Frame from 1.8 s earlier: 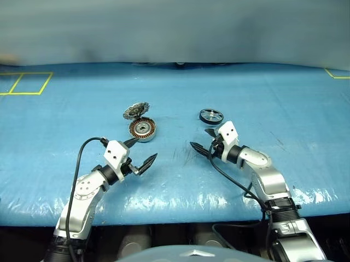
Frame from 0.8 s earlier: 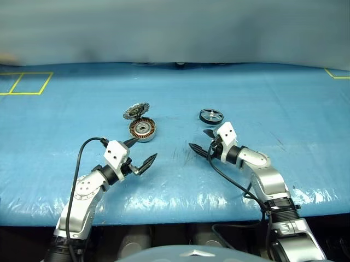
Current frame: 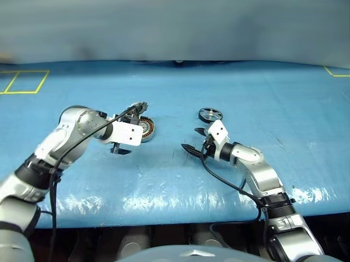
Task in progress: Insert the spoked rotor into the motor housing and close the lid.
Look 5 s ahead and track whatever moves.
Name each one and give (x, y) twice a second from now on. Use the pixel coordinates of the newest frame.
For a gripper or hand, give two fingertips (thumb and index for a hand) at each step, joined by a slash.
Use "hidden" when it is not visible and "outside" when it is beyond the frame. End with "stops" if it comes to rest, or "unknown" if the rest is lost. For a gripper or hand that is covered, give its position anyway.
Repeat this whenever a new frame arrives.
motor housing with copper coils and lid: (141, 123) (139, 122) (144, 129) (149, 135) (160, 147) (164, 152) stops
left gripper: (137, 122)/(132, 152) (135, 116)/(130, 142) (141, 123)/(136, 148) (147, 130)/(141, 154) (159, 142)/(154, 168) (161, 149)/(158, 179) (160, 155)/(156, 186) (154, 154)/(157, 181) (145, 157)/(156, 179) (143, 153)/(155, 174) (147, 147)/(159, 170)
right gripper: (194, 129)/(181, 144) (193, 126)/(180, 142) (196, 126)/(183, 142) (199, 127)/(185, 142) (200, 129)/(187, 144) (202, 131)/(188, 146) (205, 134)/(190, 147) (220, 138)/(202, 150) (239, 143)/(218, 148) (231, 148)/(224, 147) (231, 147)/(226, 148)
human hand: outside outside outside outside outside outside outside outside outside (255, 128)/(253, 126) (302, 163)/(299, 166)

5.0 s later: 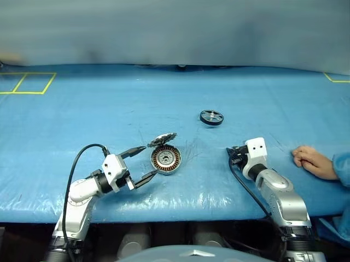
left gripper: (147, 147)/(159, 170) (150, 149)/(161, 172) (152, 151)/(163, 173) (154, 151)/(165, 174) (154, 152)/(166, 175) (153, 153)/(165, 176) (151, 152)/(163, 175) (149, 147)/(161, 170) (152, 153)/(164, 176) (154, 157)/(166, 180) (153, 157)/(165, 179)
right gripper: (231, 147)/(226, 148) (202, 151)/(199, 153) (173, 154)/(171, 158) (165, 154)/(164, 159) (163, 154)/(161, 159) stops
human hand: (302, 163)/(299, 166) (304, 164)/(302, 168) (306, 166)/(304, 170) (307, 167)/(305, 172) (306, 167)/(304, 171) (306, 166)/(304, 171) (306, 166)/(304, 171) (306, 166)/(304, 171) (306, 166)/(304, 171) (322, 183)/(326, 192) (337, 208)/(343, 210)

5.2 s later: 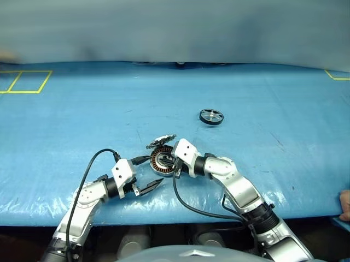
right gripper: (161, 156)/(159, 159) (160, 156)/(157, 160) (159, 154)/(157, 158) (162, 153)/(161, 157) (164, 154)/(163, 158) (166, 154)/(164, 158) stops

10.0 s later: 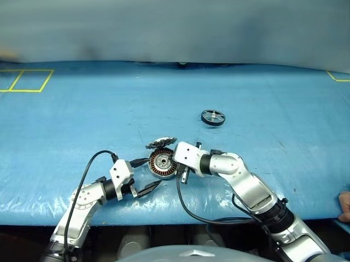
left gripper: (150, 159)/(162, 180) (150, 159)/(162, 180) (150, 158)/(162, 180) (150, 158)/(162, 179) (150, 158)/(162, 179) (150, 158)/(162, 179) (150, 159)/(162, 179) (149, 159)/(161, 180) (149, 159)/(161, 180) (149, 155)/(160, 176) (149, 153)/(159, 174)
right gripper: (170, 156)/(168, 159) (165, 158)/(164, 161) (161, 160)/(160, 163) (160, 161)/(158, 164) (160, 160)/(159, 163) (161, 159)/(159, 161) (161, 158)/(160, 161) (163, 159)/(162, 162) (165, 159)/(164, 163) (173, 155)/(172, 158) (210, 133)/(207, 139)
human hand: (338, 218)/(343, 213) (338, 218)/(343, 213) (338, 218)/(343, 213) (338, 218)/(343, 213) (338, 219)/(343, 213) (338, 219)/(343, 213) (338, 219)/(344, 214) (338, 219)/(344, 214) (338, 219)/(344, 214) (339, 219)/(344, 214) (293, 176)/(292, 171)

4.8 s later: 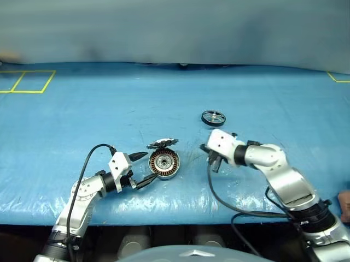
spoked rotor with black rim: (213, 117) (213, 117) (170, 132) (165, 136) (165, 137) (165, 137) (166, 137) (174, 133) (201, 135) (183, 154) (170, 160)
left gripper: (149, 153)/(159, 174) (148, 153)/(159, 174) (145, 154)/(156, 174) (145, 153)/(156, 174) (145, 153)/(157, 174) (144, 154)/(156, 174) (143, 155)/(155, 174) (142, 156)/(155, 174) (143, 156)/(156, 175) (144, 156)/(156, 175) (143, 159)/(156, 177)
right gripper: (201, 145)/(199, 147) (223, 115)/(220, 126) (225, 116)/(219, 124) (201, 115)/(196, 126) (178, 121)/(175, 132) (167, 128)/(166, 138) (169, 133)/(168, 140) (178, 131)/(177, 137) (206, 133)/(205, 141) (188, 150)/(188, 161) (176, 156)/(176, 167)
human hand: (341, 219)/(343, 213) (220, 110)/(215, 107) (177, 118)/(172, 114) outside outside outside outside outside outside outside outside

